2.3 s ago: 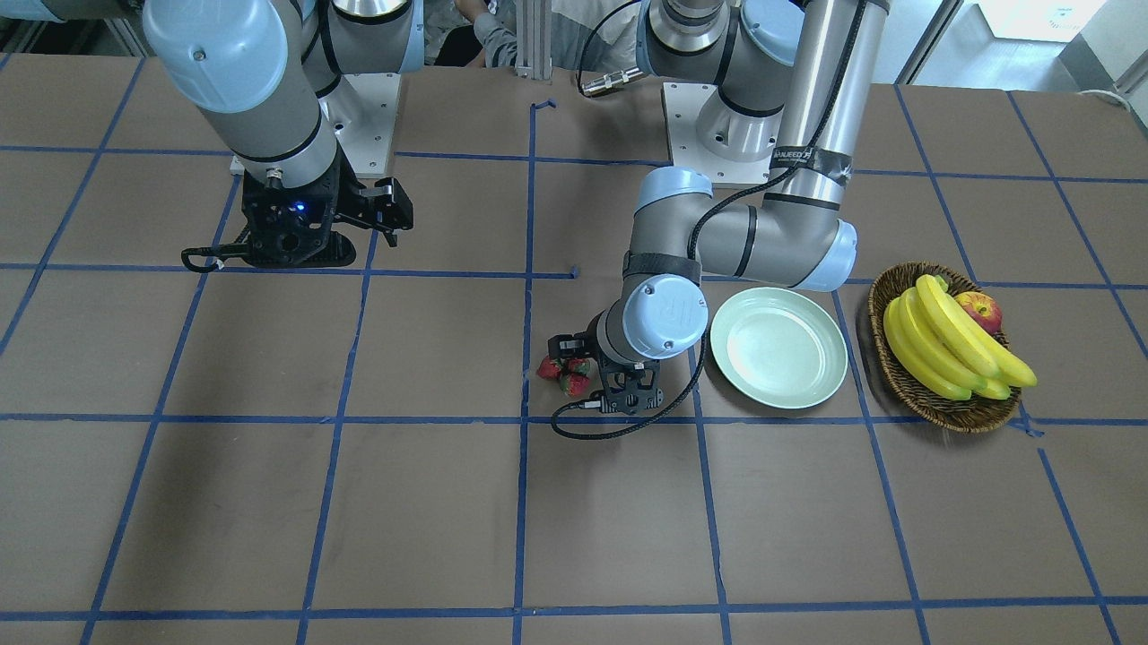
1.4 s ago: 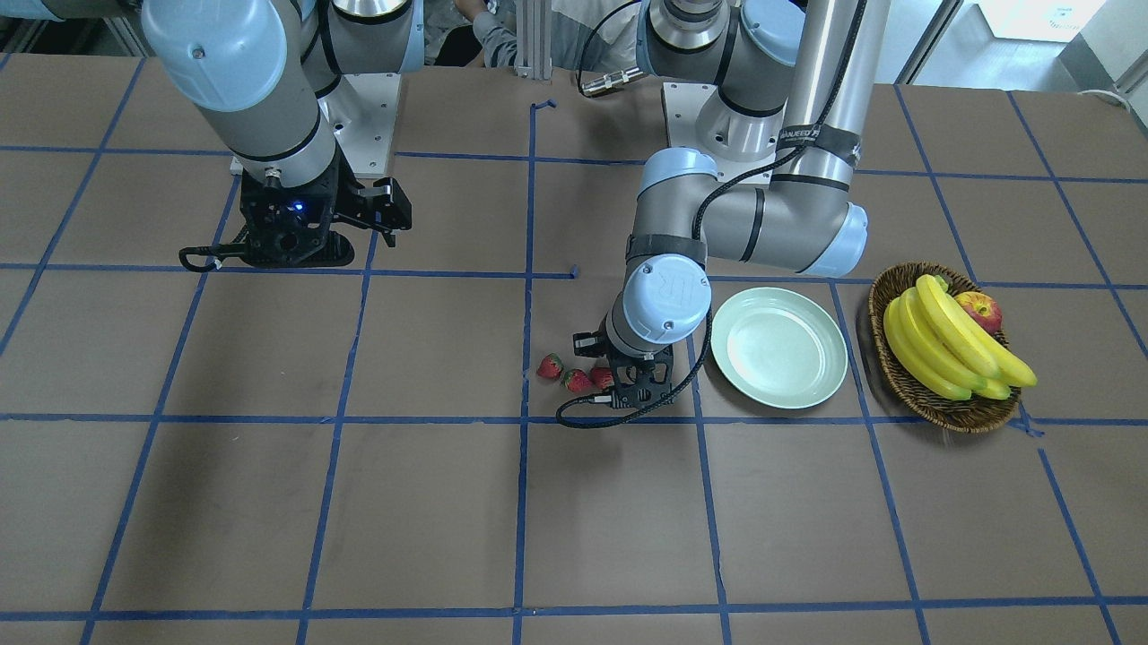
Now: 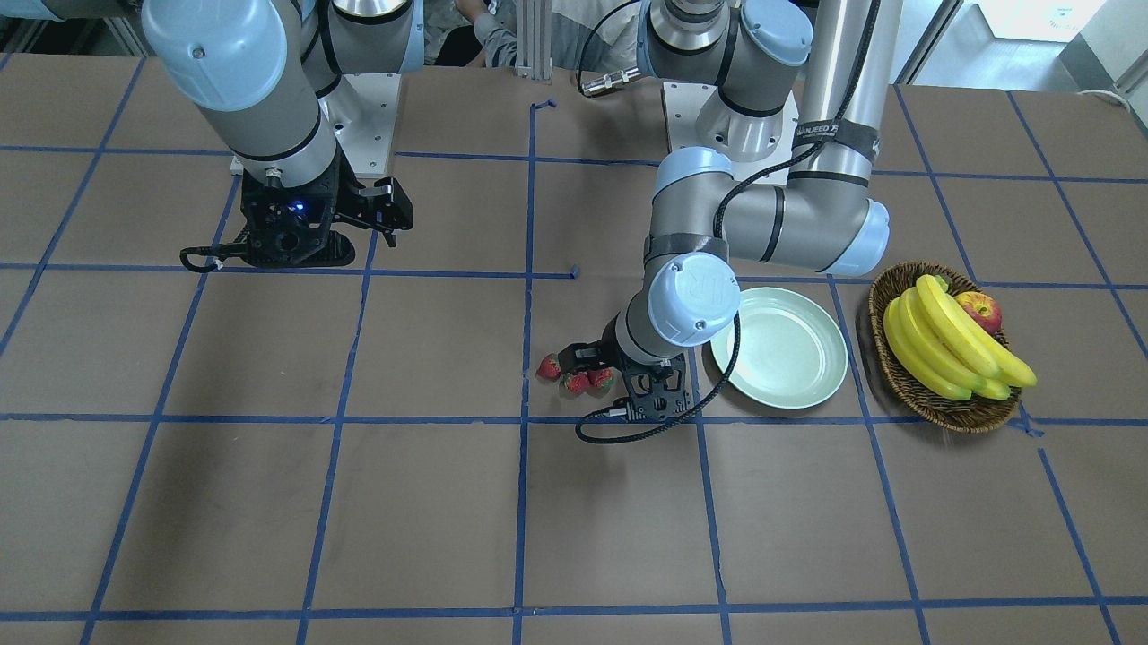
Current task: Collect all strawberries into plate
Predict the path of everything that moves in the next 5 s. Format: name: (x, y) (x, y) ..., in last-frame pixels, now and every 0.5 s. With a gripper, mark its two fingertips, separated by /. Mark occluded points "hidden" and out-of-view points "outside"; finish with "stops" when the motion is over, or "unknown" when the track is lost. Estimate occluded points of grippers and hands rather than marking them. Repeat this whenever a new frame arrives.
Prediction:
red strawberry: (599, 376) (599, 376) (599, 376) (599, 376) (599, 376) hidden hidden hidden hidden (735, 339) hidden
robot's left gripper: (633, 352)/(575, 362) (641, 351)/(596, 387) (634, 345)/(599, 390) (623, 351)/(591, 396) (614, 360)/(590, 392) (611, 369)/(597, 383) (686, 352)/(668, 362) (787, 331)/(766, 337) (806, 341)/(761, 352) (785, 344)/(735, 373) (694, 349)/(662, 398)

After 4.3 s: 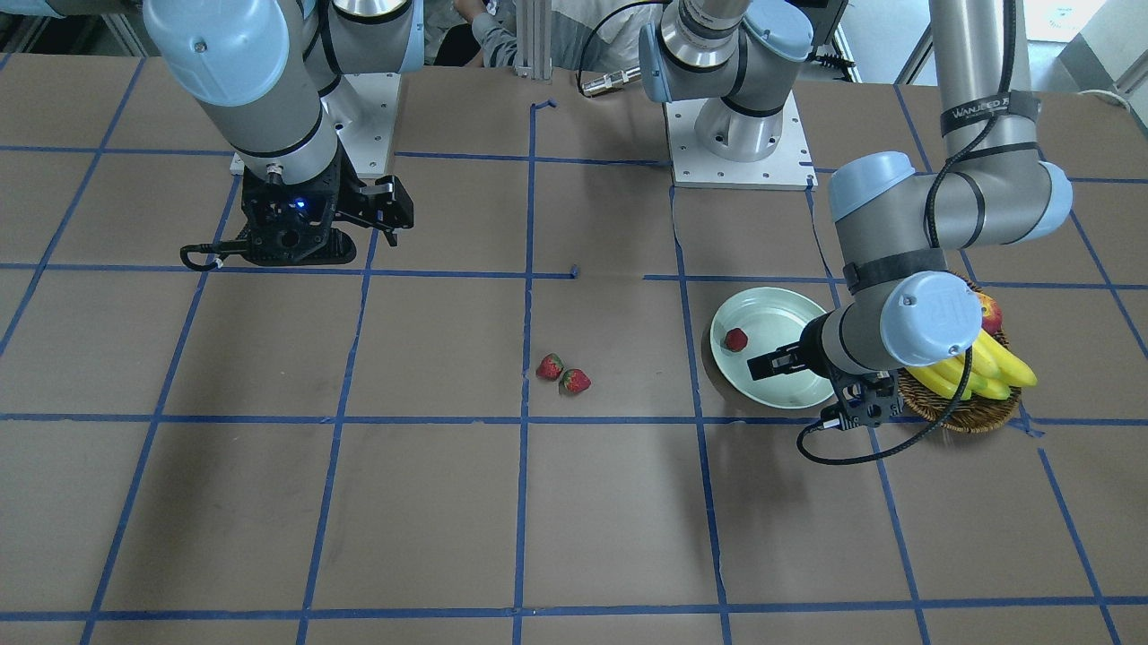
robot's left gripper: (811, 344)/(755, 362) (737, 351)/(695, 392) (662, 356)/(640, 411) (611, 360)/(597, 418) (586, 353)/(573, 409) (573, 361)/(566, 396) (582, 372)/(576, 393) (667, 371)/(657, 390) (767, 357)/(748, 369) (787, 346)/(757, 356) (794, 347)/(732, 358)

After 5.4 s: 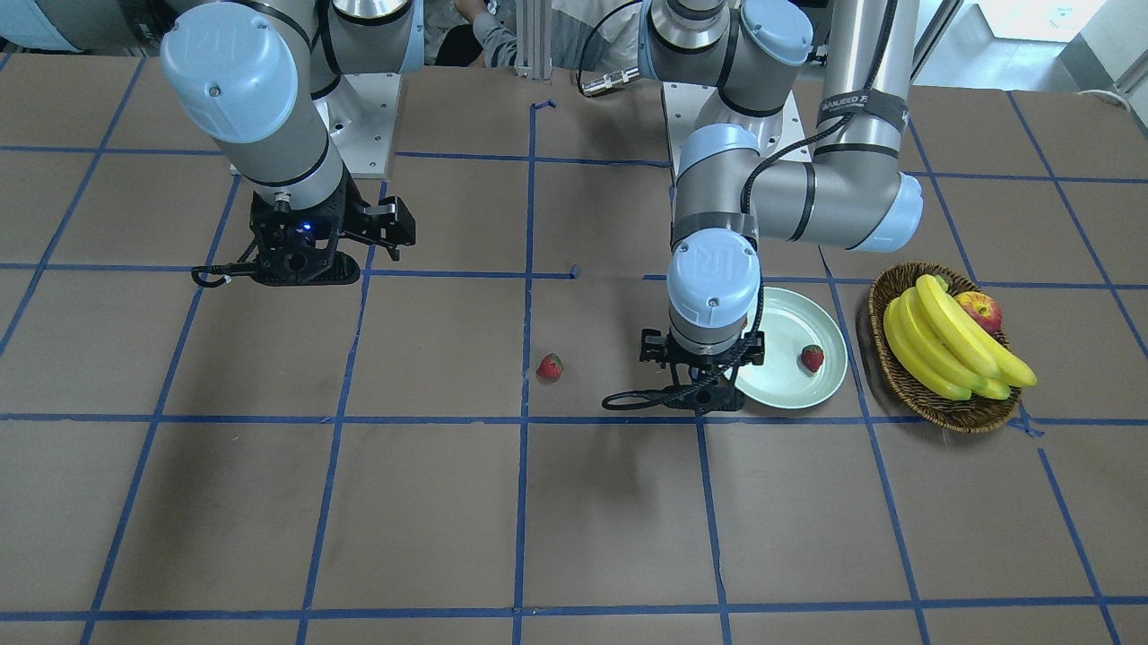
robot's left gripper: (732, 357)/(668, 356) (653, 374)/(595, 347) (606, 384)/(557, 344) (580, 381)/(537, 338) (568, 379)/(539, 347) (561, 374)/(547, 359) (626, 381)/(610, 366) (746, 361)/(728, 348) (778, 351)/(758, 337) (824, 366)/(765, 340) (856, 366)/(785, 356)
robot's right gripper: (393, 252)/(315, 255) (380, 255)/(301, 256) (345, 253)/(264, 253) (332, 252)/(249, 251) (333, 252)/(250, 251) (334, 254)/(251, 254) (333, 257)/(251, 257) (335, 258)/(253, 258) (335, 259)/(253, 259) (333, 259)/(250, 259) (331, 248)/(245, 246)

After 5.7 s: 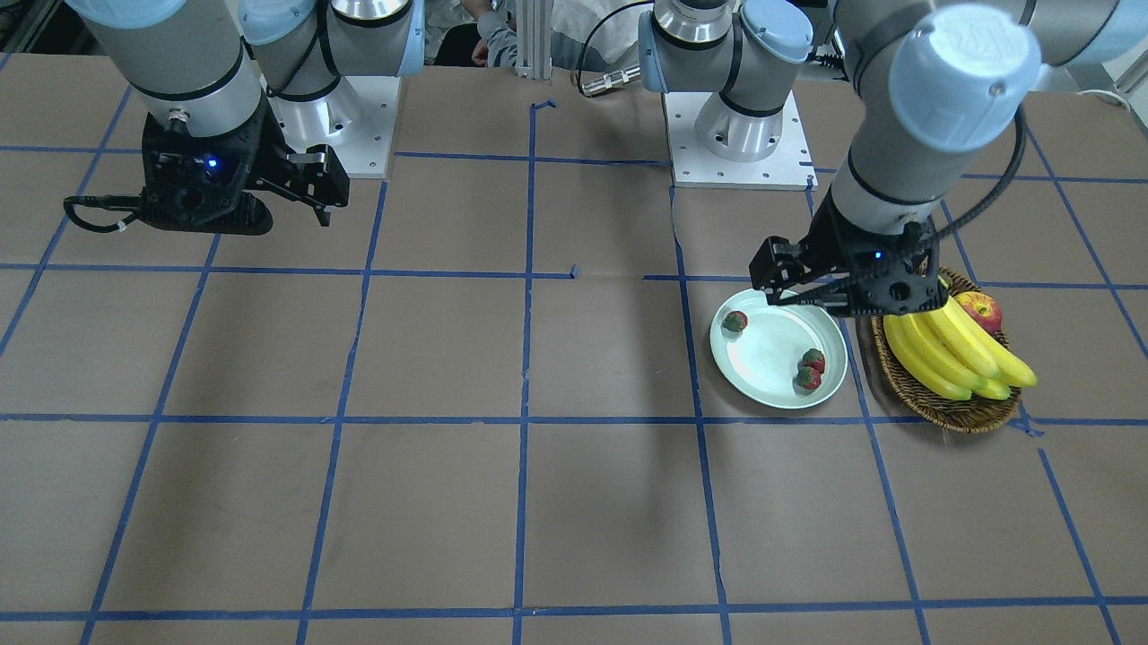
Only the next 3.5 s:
robot's left gripper: (850, 287)/(770, 294) (840, 213)/(755, 212) (759, 228)/(679, 224) (763, 224)/(682, 220) (782, 213)/(701, 211) stops
robot's right gripper: (323, 217)/(231, 212) (329, 215)/(237, 210) (333, 213)/(241, 209) (340, 213)/(249, 210) (337, 213)/(245, 211) (354, 216)/(264, 215) stops

